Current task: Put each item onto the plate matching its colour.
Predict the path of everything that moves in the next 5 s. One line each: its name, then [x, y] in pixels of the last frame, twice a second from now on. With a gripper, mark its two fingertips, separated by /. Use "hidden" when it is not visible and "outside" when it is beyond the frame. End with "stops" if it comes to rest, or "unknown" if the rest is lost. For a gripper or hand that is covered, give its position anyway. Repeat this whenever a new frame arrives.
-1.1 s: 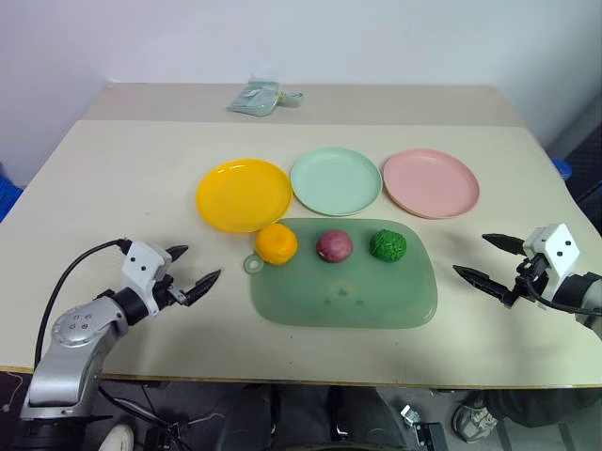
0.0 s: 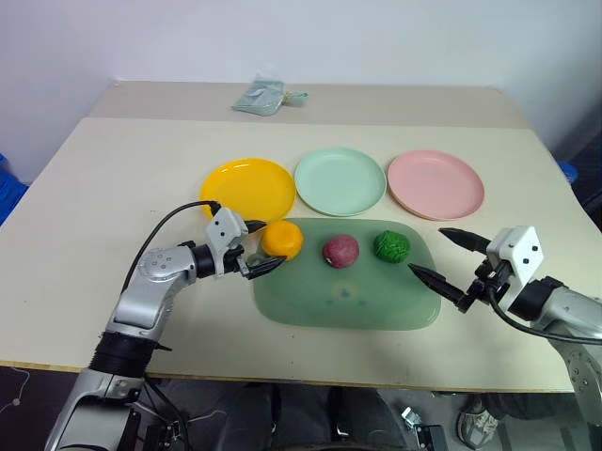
orange fruit: [282, 241] [275, 219] [246, 188] [237, 193] stops
purple-red round fruit: [340, 250] [340, 250] [340, 250] [340, 250] [340, 250] [339, 249] [337, 247] [336, 245] [354, 230] [433, 180] [449, 191]
left gripper: [287, 257]/[267, 224] [287, 231]/[264, 204] [263, 190]/[233, 174] [268, 190]/[236, 175] [295, 231]/[268, 200] [301, 275]/[283, 236] [290, 278]/[272, 240] [287, 276]/[268, 239] [286, 276]/[266, 238] [290, 279]/[271, 241] [290, 283]/[271, 245]
right gripper: [407, 264]/[438, 229] [400, 270]/[430, 235] [386, 265]/[415, 228] [364, 261]/[390, 221] [339, 260]/[362, 220] [326, 250]/[340, 220] [330, 240]/[338, 222] [325, 249]/[340, 227] [340, 239]/[358, 216] [408, 191]/[427, 172] [390, 231]/[417, 202]

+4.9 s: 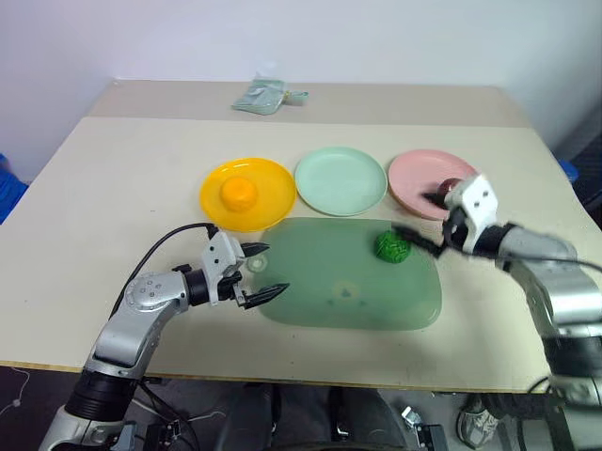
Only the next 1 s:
purple-red round fruit: [453, 192] [431, 189] [446, 188]
green round vegetable: [391, 246] [391, 240] [343, 179]
left gripper: [290, 284]/[270, 246] [293, 280]/[275, 241] [273, 280]/[250, 247]
right gripper: [391, 225]/[420, 195] [387, 251]/[404, 230] [337, 187]/[357, 174]

